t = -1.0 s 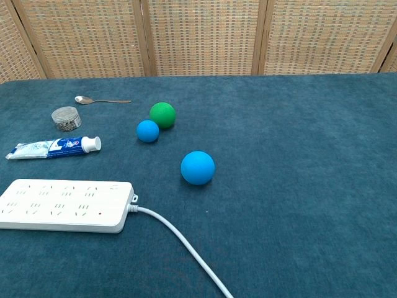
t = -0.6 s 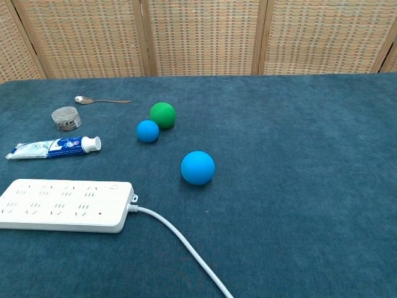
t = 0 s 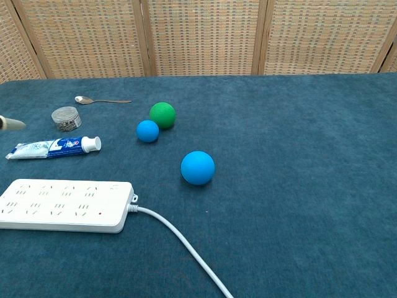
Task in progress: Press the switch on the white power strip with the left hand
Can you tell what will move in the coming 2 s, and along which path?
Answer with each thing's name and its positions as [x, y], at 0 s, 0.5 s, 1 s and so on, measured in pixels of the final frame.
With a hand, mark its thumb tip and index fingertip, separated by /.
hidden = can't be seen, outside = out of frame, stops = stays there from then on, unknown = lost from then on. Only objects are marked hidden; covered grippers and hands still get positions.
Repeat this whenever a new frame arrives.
left robot hand: [0, 149]/[24, 126] [51, 199]/[92, 183] [65, 211]/[103, 198] [67, 215]/[104, 201] [65, 209]/[102, 200]

